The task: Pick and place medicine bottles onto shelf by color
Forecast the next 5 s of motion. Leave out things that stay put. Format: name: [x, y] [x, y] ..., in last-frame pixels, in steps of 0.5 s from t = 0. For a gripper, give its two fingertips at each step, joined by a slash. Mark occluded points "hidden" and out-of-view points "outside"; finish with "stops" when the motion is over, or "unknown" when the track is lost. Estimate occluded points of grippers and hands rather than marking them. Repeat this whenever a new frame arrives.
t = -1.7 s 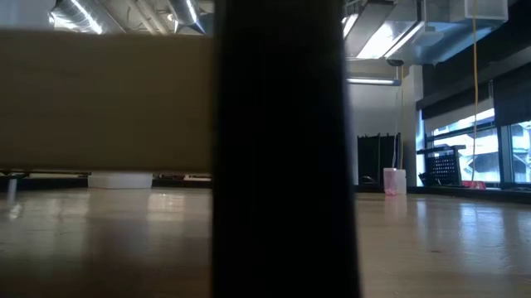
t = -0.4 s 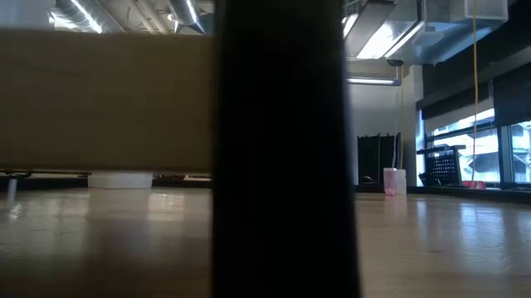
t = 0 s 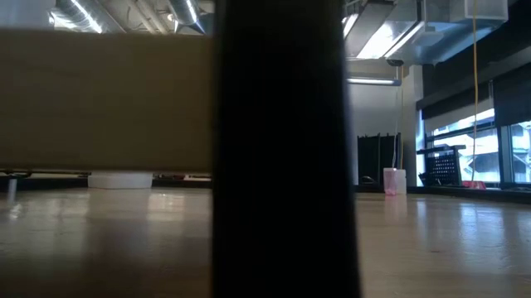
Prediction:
right gripper: outside outside outside outside outside outside outside outside outside [346, 88]/[359, 88] [361, 120]/[372, 119]

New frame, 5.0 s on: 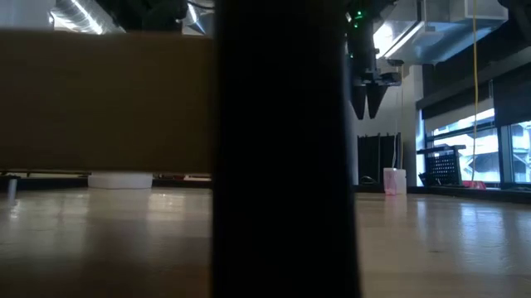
right gripper: [361, 120]/[372, 119] [356, 120]/[368, 119] [355, 120]/[368, 119] [352, 118]/[367, 119] [358, 118]/[372, 118] [346, 118]/[370, 118] [368, 138]/[389, 136] [377, 156]/[399, 154] [381, 170]/[398, 168] [381, 175]/[397, 173] [382, 178]/[395, 175]

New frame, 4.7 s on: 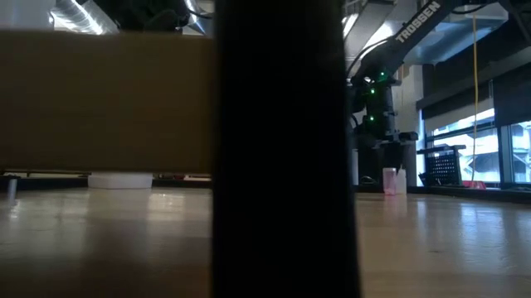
right gripper: [381, 177]/[397, 175] [383, 179]/[394, 175] [384, 179]/[395, 175] [336, 143]/[347, 142] outside outside outside outside outside outside outside

